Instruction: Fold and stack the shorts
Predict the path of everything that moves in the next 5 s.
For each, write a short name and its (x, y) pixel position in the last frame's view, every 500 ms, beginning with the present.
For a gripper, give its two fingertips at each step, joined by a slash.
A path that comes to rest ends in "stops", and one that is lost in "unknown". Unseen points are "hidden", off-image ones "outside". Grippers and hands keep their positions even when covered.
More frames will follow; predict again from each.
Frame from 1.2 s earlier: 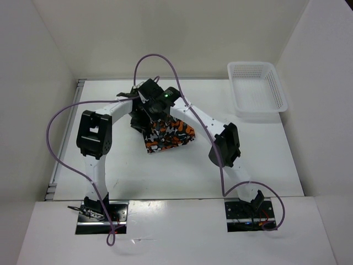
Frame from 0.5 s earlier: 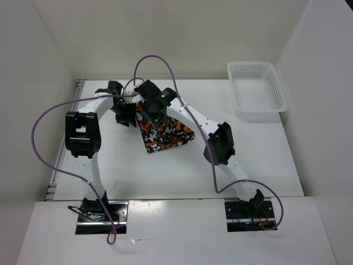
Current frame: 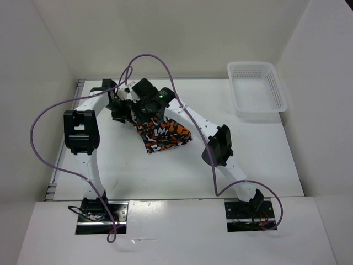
robot's left gripper: (126, 122)/(133, 122) (128, 118)/(135, 118) (128, 110)/(137, 110) (133, 118)/(138, 118) (134, 120)/(138, 120) (135, 120)/(138, 120) (138, 122)/(140, 122) (139, 121)/(141, 121) (134, 119)/(140, 119) (133, 101)/(139, 102) (146, 126)/(148, 126)
robot's right gripper: (140, 122)/(145, 117) (163, 142)/(170, 130) (155, 145)/(160, 133) (150, 134)/(154, 127) (148, 130)/(153, 123) (150, 129)/(150, 129) (149, 124)/(149, 124) (145, 137)/(146, 134) (129, 141)/(133, 131) (173, 137)/(174, 136) (176, 144)/(177, 143)

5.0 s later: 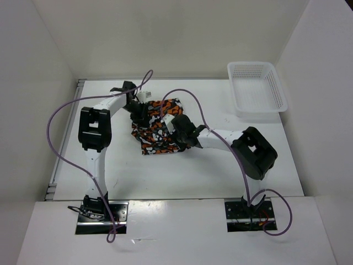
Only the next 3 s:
robot's left gripper: (147, 126)/(149, 126) (144, 122)/(148, 123) (146, 129)/(150, 130) (143, 140)/(147, 141) (138, 109)/(145, 111) (90, 115)/(108, 115) (89, 119)/(108, 119)
robot's right gripper: (176, 143)/(177, 143) (175, 145)/(175, 145) (173, 117)/(173, 117) (175, 111)/(175, 111) (184, 87)/(185, 86) (243, 89)/(247, 88) (261, 107)/(265, 106)

